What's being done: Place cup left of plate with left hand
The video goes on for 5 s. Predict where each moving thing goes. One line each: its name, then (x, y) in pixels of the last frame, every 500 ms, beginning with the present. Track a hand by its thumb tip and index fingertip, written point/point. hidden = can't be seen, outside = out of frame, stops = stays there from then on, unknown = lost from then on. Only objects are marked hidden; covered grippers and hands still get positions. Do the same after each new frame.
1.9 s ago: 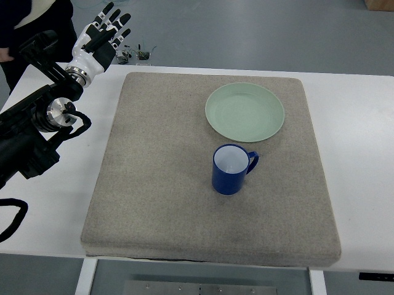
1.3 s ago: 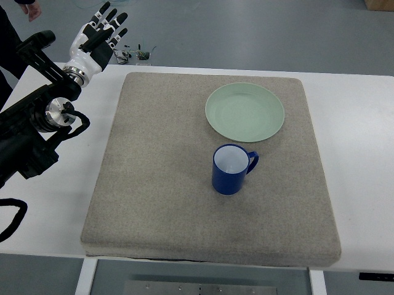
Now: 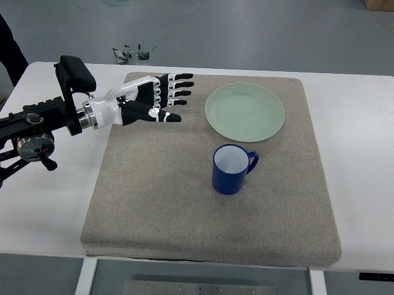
blue mug with white interior: (232, 169) (232, 169) (232, 169) (232, 169) (233, 169) (233, 169) (234, 169) (234, 166) (234, 162) (208, 137) (176, 108)
black and white robot hand: (180, 119)/(193, 76) (173, 159)/(194, 115) (192, 180)/(215, 136) (206, 178)/(227, 135) (215, 180)/(235, 138) (225, 183)/(243, 140) (233, 185)/(251, 142) (238, 181)/(251, 141) (241, 174)/(245, 139) (218, 147)/(212, 114) (189, 115)/(174, 85)

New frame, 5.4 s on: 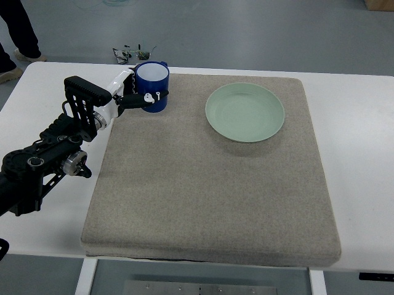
blue mug with white interior: (152, 87) (145, 90) (145, 95) (145, 95) (145, 96) (145, 96) (146, 101) stops
black and white robot hand: (168, 92)/(145, 64) (161, 95)/(137, 67) (161, 100)/(136, 73) (156, 96)/(133, 65) (152, 92)/(130, 58) (147, 89)/(126, 50) (148, 71)/(126, 31) (151, 1)/(116, 1) (132, 0)/(106, 0) (111, 1)/(95, 0) (110, 1)/(96, 0)

